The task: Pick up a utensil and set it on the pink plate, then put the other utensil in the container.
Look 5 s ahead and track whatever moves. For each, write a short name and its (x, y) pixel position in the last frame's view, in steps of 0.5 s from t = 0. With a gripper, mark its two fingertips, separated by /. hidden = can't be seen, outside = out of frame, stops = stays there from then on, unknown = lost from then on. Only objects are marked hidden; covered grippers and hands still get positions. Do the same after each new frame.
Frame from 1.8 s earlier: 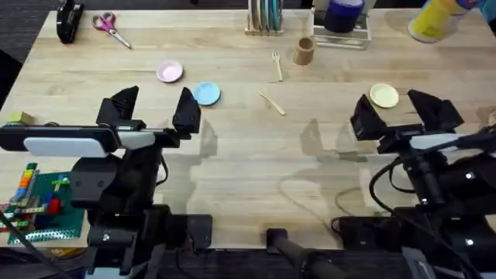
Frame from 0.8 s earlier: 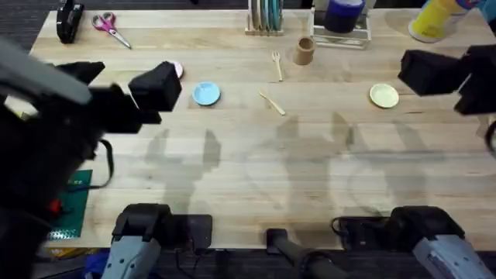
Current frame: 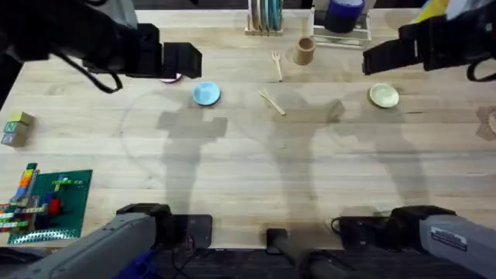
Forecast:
wooden toy knife: (272, 102) (272, 102) (272, 102) (272, 102) (272, 102) (272, 102) (272, 102) (271, 102) (267, 104) (263, 106) (261, 97)
robot's left gripper: (146, 72)/(190, 72) (168, 84)/(210, 78) (223, 101)/(262, 88) (247, 102)/(279, 89) (251, 106)/(281, 94) (252, 106)/(282, 94) (249, 107)/(278, 93) (250, 110)/(279, 96) (253, 108)/(270, 100) (262, 104)/(262, 104) (260, 103)/(260, 103)

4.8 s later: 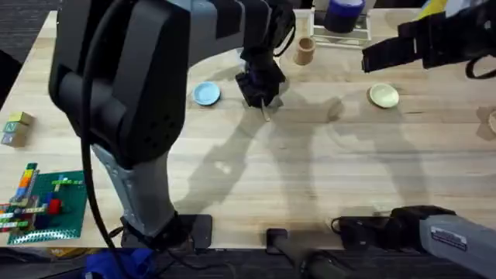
wooden toy knife: (263, 106) (257, 83) (197, 65) (170, 60) (165, 65) (163, 68) (164, 69) stops
robot's left gripper: (262, 104)/(262, 104) (256, 82)/(256, 82) (202, 50)/(202, 50) (144, 44)/(144, 44) (152, 49)/(153, 49) (165, 66)/(165, 66) (167, 65)/(167, 65) (151, 67)/(182, 65) (151, 63)/(184, 59) (130, 3)/outside (179, 31)/(212, 49)

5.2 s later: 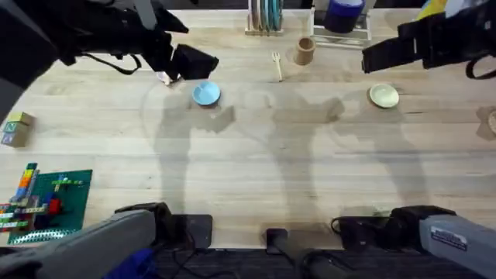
robot's right gripper: (367, 64)/(411, 55) (367, 61)/(413, 58) (344, 51)/(392, 53) (319, 47)/(365, 48) (277, 46)/(314, 45) (265, 49)/(299, 48) (261, 52)/(294, 53) (258, 62)/(288, 62) (261, 65)/(283, 65) (272, 65)/(272, 65) (271, 65)/(271, 65)

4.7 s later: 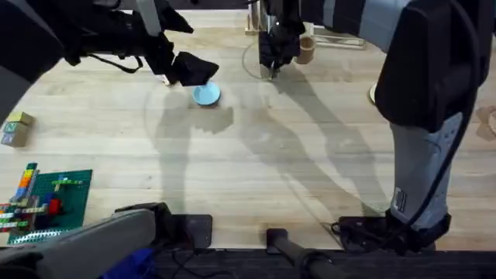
wooden toy fork: (272, 66) (270, 63) (275, 40) (296, 23) hidden hidden hidden hidden hidden (322, 7) (312, 18)
robot's right gripper: (272, 65)/(272, 65) (269, 65)/(269, 65) (274, 33)/(274, 33) (289, 16)/(289, 16) outside outside outside outside outside (328, 2)/(328, 2) (313, 17)/(313, 17)

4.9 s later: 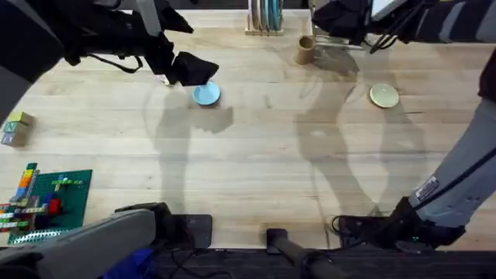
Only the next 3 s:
wooden toy fork: (312, 17) (307, 23) (304, 30) (303, 34) (302, 40) (301, 45) (301, 45)
robot's right gripper: (315, 16)/(315, 16) (308, 25)/(308, 25) (305, 34)/(305, 34) (306, 36)/(306, 36) (304, 51)/(308, 22) (304, 51)/(308, 23) (312, 29)/(317, 4)

